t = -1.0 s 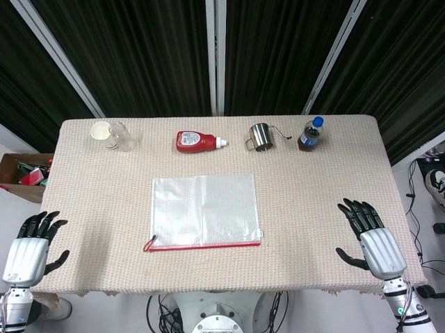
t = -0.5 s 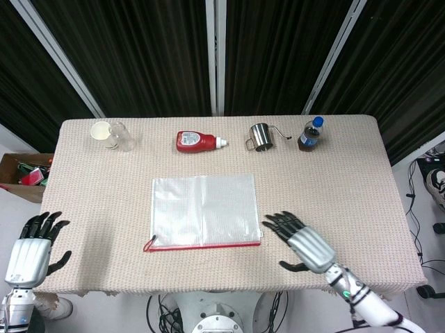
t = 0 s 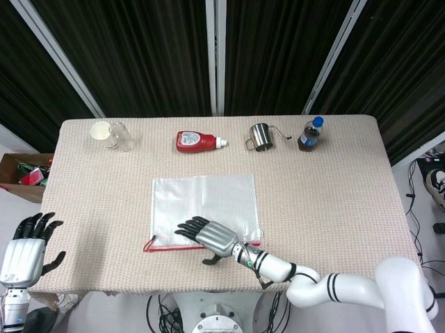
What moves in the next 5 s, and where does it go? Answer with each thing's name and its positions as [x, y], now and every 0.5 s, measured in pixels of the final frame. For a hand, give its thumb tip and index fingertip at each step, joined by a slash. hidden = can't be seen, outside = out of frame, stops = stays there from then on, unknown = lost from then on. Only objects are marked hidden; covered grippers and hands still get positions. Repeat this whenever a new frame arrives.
clear mesh pouch with red zipper: [205, 212] [208, 198] [209, 192] [209, 192] [209, 195] stops
left robot hand: [65, 252]/[63, 222] [63, 250]/[62, 221] [61, 250]/[60, 221] [58, 251]/[57, 221] [59, 252]/[58, 222] [60, 253]/[58, 223] [60, 252]/[59, 223] [62, 251]/[61, 222] [65, 249]/[65, 221] [100, 233]/[104, 204] [149, 228]/[159, 204]
right robot hand: [203, 262]/[175, 232] [193, 241]/[170, 213] [172, 232]/[152, 213] [161, 237]/[141, 219] [164, 260]/[139, 245] [161, 253]/[140, 240] [151, 250]/[143, 242] [150, 250]/[142, 241] [150, 249]/[140, 240] [157, 236]/[152, 229] [161, 234]/[155, 226]

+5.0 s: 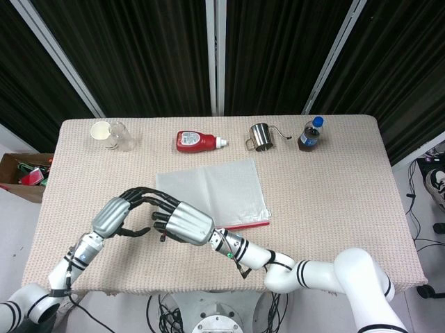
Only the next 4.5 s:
clear mesh pouch with red zipper: [211, 198] [211, 198] [211, 198] [211, 198] [207, 199] [202, 198] [201, 197] [203, 197] [203, 202] [202, 202]
left robot hand: [149, 228]/[159, 204] [172, 235]/[169, 212] [170, 232]/[170, 214] [170, 234]/[172, 217] [170, 227]/[171, 218] [167, 221]/[167, 215] [157, 218]/[157, 212] [156, 221]/[157, 212] [139, 225]/[144, 200] [73, 221]/[71, 192]
right robot hand: [161, 234]/[155, 226] [164, 232]/[156, 223] [165, 230]/[157, 221] [172, 234]/[165, 226] [184, 234]/[177, 228] [201, 233]/[193, 227] [246, 228]/[239, 221] [284, 228]/[278, 217] [308, 234]/[296, 199] [352, 222]/[354, 185]

